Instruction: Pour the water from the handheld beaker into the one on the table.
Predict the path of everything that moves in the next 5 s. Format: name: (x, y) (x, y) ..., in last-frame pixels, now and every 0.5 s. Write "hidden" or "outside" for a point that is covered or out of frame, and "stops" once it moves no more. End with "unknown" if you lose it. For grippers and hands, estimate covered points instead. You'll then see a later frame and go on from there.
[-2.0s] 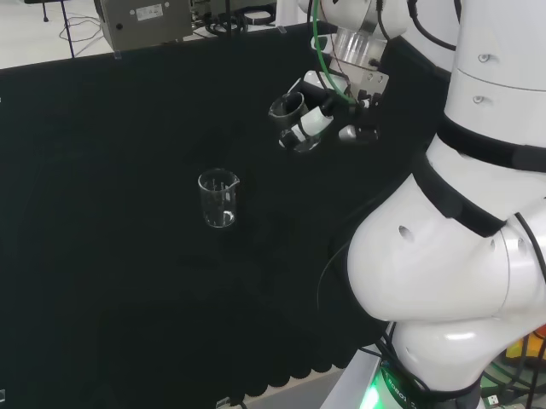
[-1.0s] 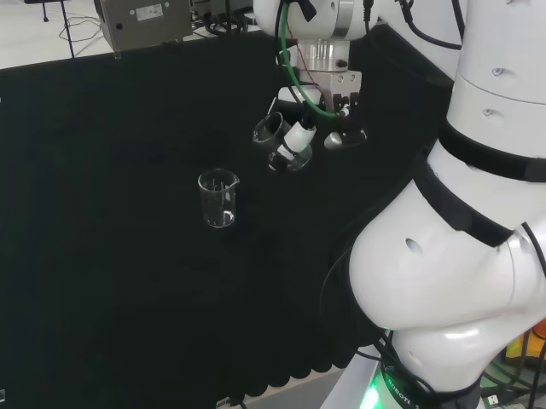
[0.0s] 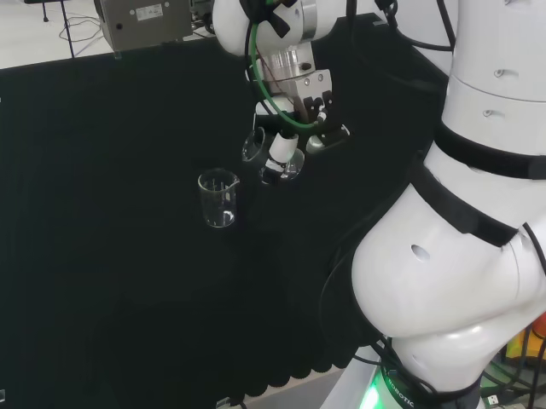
clear glass beaker: (272, 155) (266, 158) (261, 158) (255, 159) (247, 159) (258, 157) (258, 156) (251, 153) stops
robot's hand: (261, 171) (255, 174) (252, 175) (249, 176) (233, 178) (253, 172) (249, 169) (244, 168) (252, 171) stops

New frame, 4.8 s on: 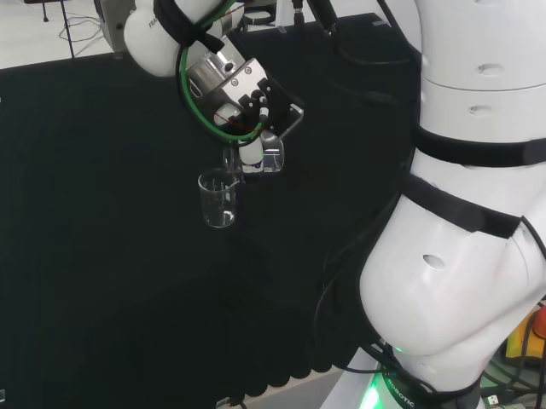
clear glass beaker: (253, 157) (253, 157) (253, 157) (246, 157) (240, 157) (242, 158) (244, 159) (238, 162) (239, 161) (247, 160) (245, 160)
robot's hand: (250, 172) (249, 172) (251, 171) (247, 173) (246, 172) (237, 171) (244, 172) (238, 174) (239, 174) (247, 172) (248, 171)

